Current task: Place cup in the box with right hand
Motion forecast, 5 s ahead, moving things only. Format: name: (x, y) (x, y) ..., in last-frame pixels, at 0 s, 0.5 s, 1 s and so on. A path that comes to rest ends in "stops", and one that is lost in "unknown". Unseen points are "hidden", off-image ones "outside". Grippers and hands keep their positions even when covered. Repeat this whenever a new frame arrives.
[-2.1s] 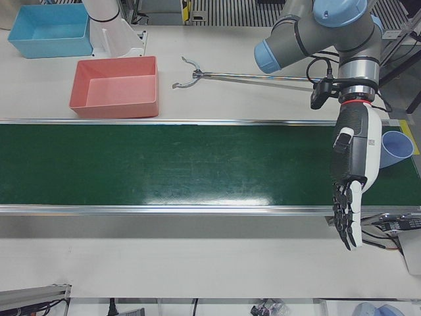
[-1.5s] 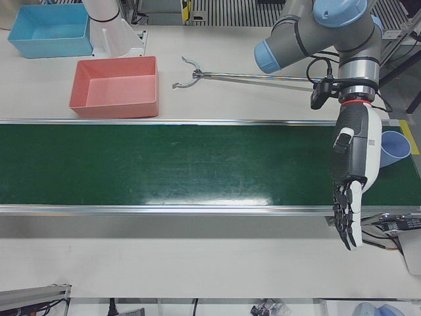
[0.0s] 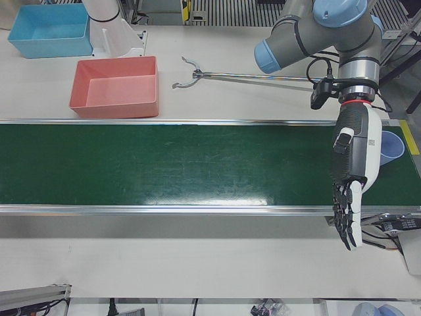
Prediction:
blue plastic cup: (382, 150) (379, 150) (378, 150) (377, 150) (374, 150) (372, 150) (369, 150) (367, 150) (365, 150) (363, 150) hidden

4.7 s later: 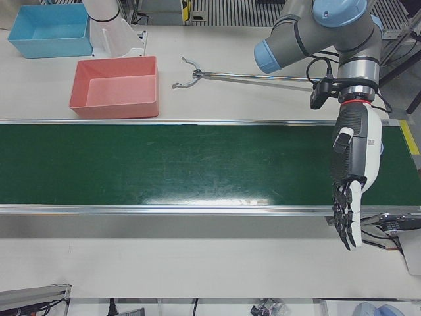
blue plastic cup: (362, 150) hidden hidden hidden hidden hidden hidden (347, 149) (344, 149) (342, 149) (340, 149)

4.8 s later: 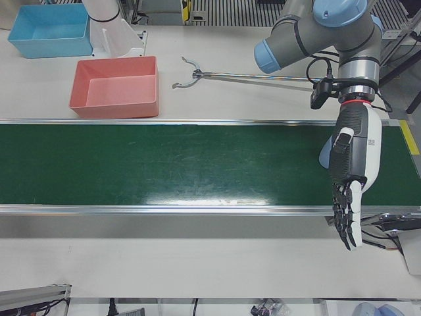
blue plastic cup: (341, 149) (339, 149) (336, 149) (334, 149) (332, 149) (330, 149) (327, 149) (325, 149) (323, 149) (321, 149) (320, 149)

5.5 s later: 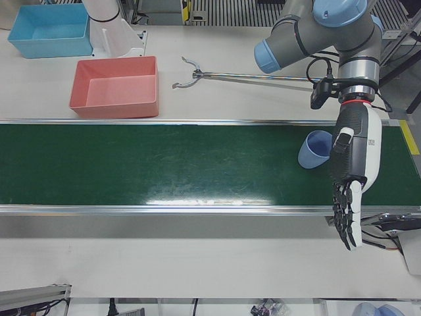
blue plastic cup: (318, 149) (315, 149) (313, 149) (311, 149) (310, 149) (307, 149) (305, 149) (303, 149) (301, 149) (299, 149) (297, 149)

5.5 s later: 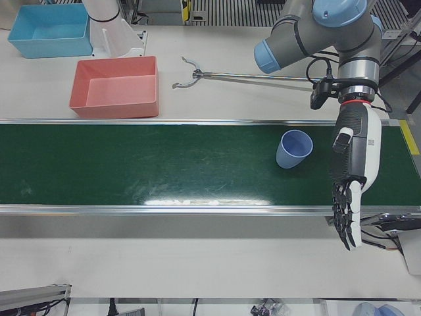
blue plastic cup: (295, 149) (292, 149) (290, 149) (288, 149) (285, 149) (283, 149) (281, 149) (279, 149) (277, 149) (275, 149) (273, 149)

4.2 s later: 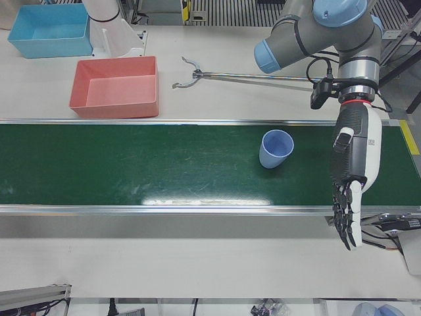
blue plastic cup: (276, 149) (274, 149) (272, 149) (270, 149) (268, 149) (265, 149) (263, 148) (260, 148) (259, 148) (256, 148) (255, 148)

